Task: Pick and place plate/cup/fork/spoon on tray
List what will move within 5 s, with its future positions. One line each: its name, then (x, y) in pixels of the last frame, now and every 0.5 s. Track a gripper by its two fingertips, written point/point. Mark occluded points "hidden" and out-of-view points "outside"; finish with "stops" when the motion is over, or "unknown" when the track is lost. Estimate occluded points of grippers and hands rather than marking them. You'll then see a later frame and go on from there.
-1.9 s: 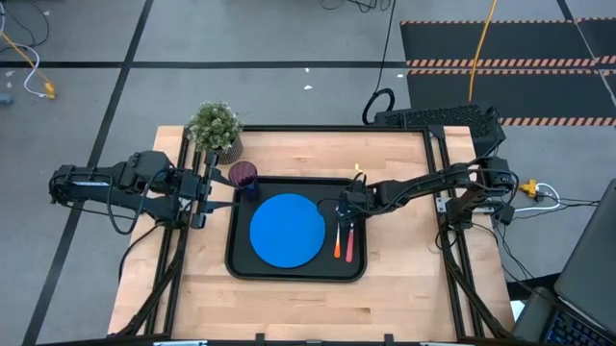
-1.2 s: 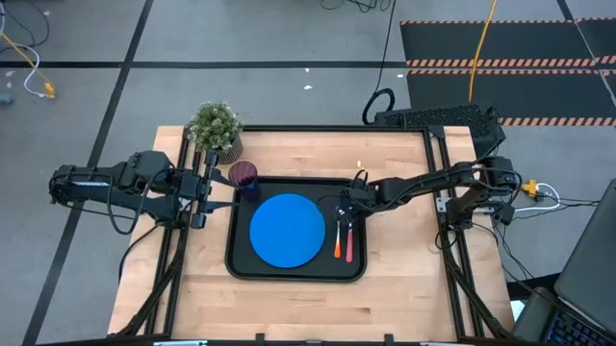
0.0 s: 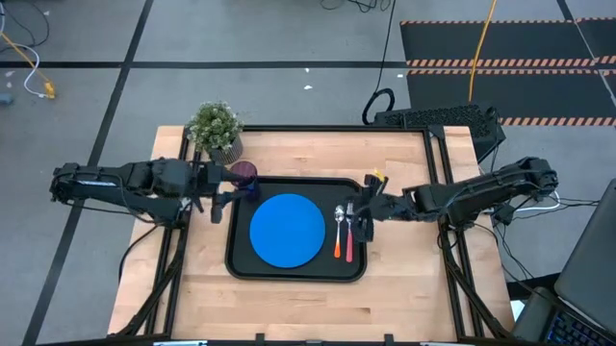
black tray: (296, 229) (296, 229) (296, 229) (296, 229) (296, 229) (299, 229) (303, 228) (306, 228) (310, 227) (313, 226) (316, 225)
blue plate: (287, 231) (287, 231) (287, 231) (287, 231) (287, 231) (289, 231) (292, 230) (295, 230) (299, 229) (303, 228) (305, 228)
purple cup: (244, 180) (244, 180) (244, 180) (244, 180) (244, 180) (246, 180) (249, 180) (251, 180) (254, 180) (257, 180) (259, 180)
orange-handled spoon: (338, 230) (338, 230) (338, 230) (338, 230) (338, 230) (341, 229) (344, 228) (346, 227) (350, 225) (354, 224) (356, 223)
pink-handled fork: (350, 232) (350, 232) (350, 232) (350, 232) (350, 232) (352, 230) (355, 229) (358, 227) (362, 226) (365, 224) (368, 223)
robot's left gripper: (250, 179)/(250, 192) (226, 200)/(228, 211) (210, 212)/(212, 223) (215, 227)/(215, 238) (220, 230)/(220, 240) (226, 231)/(226, 241) (229, 232)/(230, 243) (233, 231)/(234, 241) (238, 229)/(238, 240) (243, 227)/(244, 237) (248, 218)/(249, 230)
robot's right gripper: (343, 211)/(345, 198) (353, 211)/(355, 197) (364, 201)/(366, 186) (366, 205)/(367, 190) (366, 205)/(367, 190) (366, 205)/(367, 190) (366, 205)/(367, 190) (366, 205)/(367, 190) (366, 205)/(367, 190) (366, 205)/(367, 190) (370, 202)/(372, 188)

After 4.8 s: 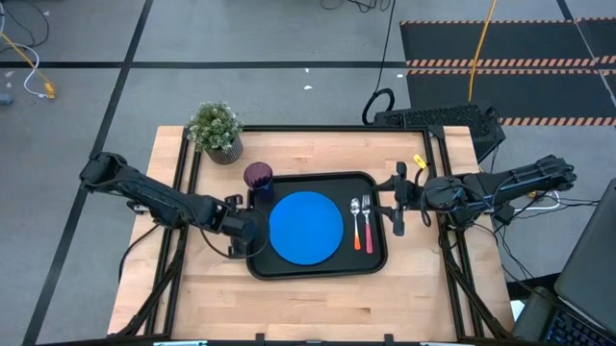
robot's left gripper: (248, 223)/(249, 234) (240, 204)/(243, 215) (229, 188)/(233, 200) (230, 190)/(234, 201) (231, 190)/(234, 203) (231, 193)/(234, 205) (231, 193)/(234, 205) (231, 193)/(234, 205) (231, 193)/(234, 205) (230, 191)/(233, 204) (225, 185)/(228, 198)
robot's right gripper: (367, 205)/(368, 190) (372, 202)/(373, 188) (382, 199)/(383, 186) (379, 200)/(383, 187) (376, 215)/(378, 202) (393, 230)/(395, 218) (390, 247)/(391, 235) (386, 259)/(386, 246) (386, 259)/(387, 246) (387, 240)/(390, 227) (363, 213)/(365, 198)

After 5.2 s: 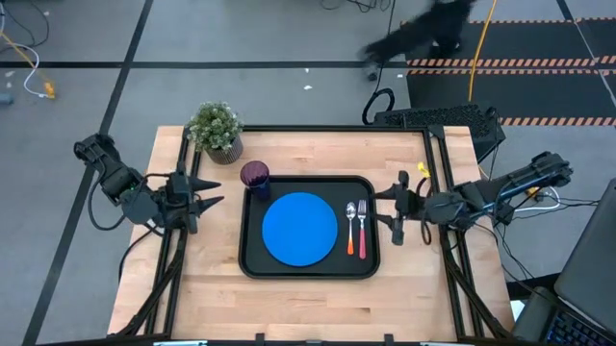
robot's left gripper: (223, 186)/(226, 198) (218, 193)/(219, 194) (210, 181)/(210, 181) (207, 190)/(207, 190) (218, 205)/(218, 205) (227, 202)/(227, 202) (234, 198)/(234, 198) (240, 204)/(240, 205) stops
robot's right gripper: (366, 210)/(369, 195) (384, 197)/(384, 196) (392, 193)/(392, 193) (392, 201)/(392, 201) (386, 215)/(386, 215) (383, 212)/(383, 212) stops

